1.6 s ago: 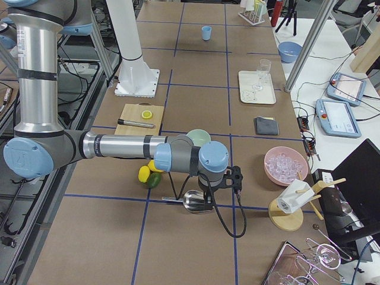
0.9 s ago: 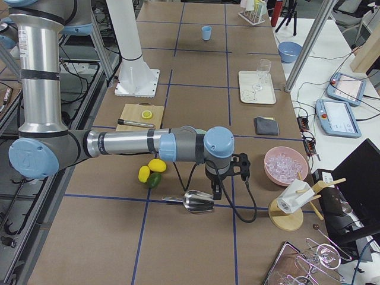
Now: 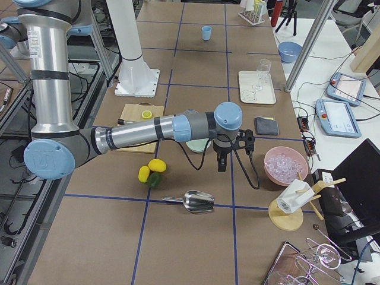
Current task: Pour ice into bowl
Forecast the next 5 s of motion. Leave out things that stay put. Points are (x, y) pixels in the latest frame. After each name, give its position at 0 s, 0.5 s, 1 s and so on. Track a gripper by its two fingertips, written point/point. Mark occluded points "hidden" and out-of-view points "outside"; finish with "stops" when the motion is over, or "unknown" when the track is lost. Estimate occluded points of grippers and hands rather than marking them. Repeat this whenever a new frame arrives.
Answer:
light green bowl: (198, 141) (198, 141) (198, 141) (198, 141) (196, 140) (195, 136) (201, 115) (206, 93) (205, 81) (203, 71) (201, 61)
robot's left gripper: outside outside outside outside outside outside (208, 1)/(207, 7) (205, 12)/(204, 17) (202, 21)/(202, 26) (202, 28)/(202, 33) (204, 30)/(205, 36)
robot's right gripper: (218, 144)/(217, 163) (208, 136)/(206, 153) (200, 136)/(198, 151) (196, 142)/(194, 156) (194, 147)/(193, 156) (192, 147)/(192, 147) (193, 134)/(193, 134) (201, 102)/(201, 102) (197, 75)/(197, 76) (200, 68)/(200, 68) (198, 67)/(198, 68)

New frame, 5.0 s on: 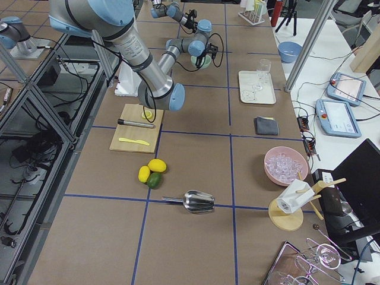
light blue cup: hidden hidden (206, 33) (209, 31) (213, 28) (217, 25) (221, 25) (222, 27) (216, 32) (207, 38) (203, 41)
robot's left gripper: (204, 30)/(205, 36) (205, 31)/(205, 37) (205, 32)/(205, 38) (207, 31)/(207, 37) (213, 30)/(214, 36) (220, 25)/(220, 30) (225, 25)/(225, 30) (225, 30)/(224, 36) (217, 39)/(216, 46) (212, 39)/(210, 48) (210, 36)/(208, 45)
robot's right gripper: (198, 67)/(198, 68) (196, 68)/(196, 69) (197, 68)/(196, 69) (200, 63)/(198, 69) (203, 59)/(200, 68) (210, 59)/(206, 69) (210, 73)/(207, 84) (209, 78)/(206, 89) (208, 82)/(205, 93) stops

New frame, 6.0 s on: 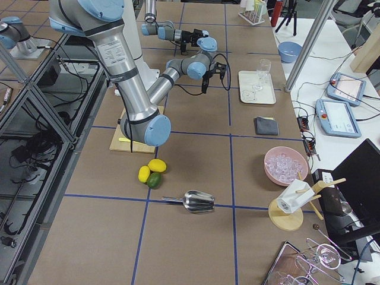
light blue cup: (202, 42) (202, 41) (201, 41) (201, 39) (200, 38) (204, 29) (206, 22) (207, 21) (210, 17) (210, 19) (208, 24)
robot's left gripper: (209, 37)/(207, 43) (209, 37)/(207, 42) (209, 35)/(207, 41) (208, 35)/(205, 42) (208, 37)/(203, 44) (211, 29)/(206, 37) (212, 21)/(208, 29) (210, 23)/(208, 29) (214, 18)/(212, 22) (214, 20)/(214, 24) (212, 24)/(211, 28)
robot's right gripper: (207, 81)/(204, 92) (207, 81)/(205, 92) (207, 81)/(205, 92) (207, 81)/(204, 92) (207, 79)/(204, 91) (205, 76)/(202, 88) (204, 73)/(201, 85) (202, 71)/(199, 82) (201, 69)/(198, 81) stops

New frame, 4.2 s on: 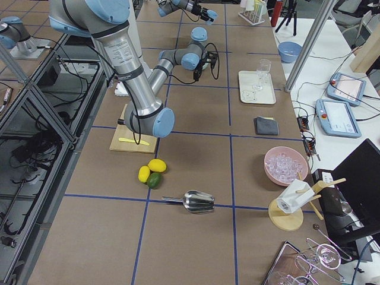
light blue cup: (211, 16) (209, 21) (208, 25) (207, 27) (207, 29) (206, 30) (206, 31) stops
robot's left gripper: (215, 16)/(214, 20) (213, 22)/(213, 26) (211, 25)/(211, 29) (211, 26)/(211, 30) (211, 27)/(211, 31) (211, 28)/(210, 32) (210, 27)/(209, 33) (209, 27)/(209, 33) (209, 26)/(209, 32) (209, 24)/(208, 30) (215, 19)/(213, 25)
robot's right gripper: (201, 69)/(197, 80) (200, 69)/(197, 80) (200, 68)/(197, 79) (200, 67)/(196, 79) (199, 65)/(195, 77) (199, 66)/(195, 76) (202, 61)/(198, 71) (204, 61)/(201, 71) (201, 63)/(198, 72) (197, 64)/(195, 72) (196, 65)/(196, 66)

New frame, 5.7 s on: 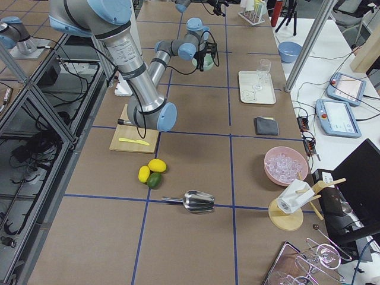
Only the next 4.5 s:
light green bowl: (203, 62) (203, 97) (203, 133) (199, 153) hidden hidden hidden (198, 154) stops
robot's left gripper: (229, 6)/(226, 15) (230, 1)/(225, 10) outside/(222, 7) outside/(222, 6) outside/(221, 6) outside/(220, 1) outside outside stops
robot's right gripper: (202, 71)/(202, 71) (211, 99)/(211, 99) (206, 143)/(206, 144) (196, 161)/(196, 163) (198, 166)/(197, 179) (200, 179)/(203, 198) (199, 179)/(201, 200) (201, 180)/(203, 201) (203, 180)/(204, 200) (204, 179)/(205, 200)

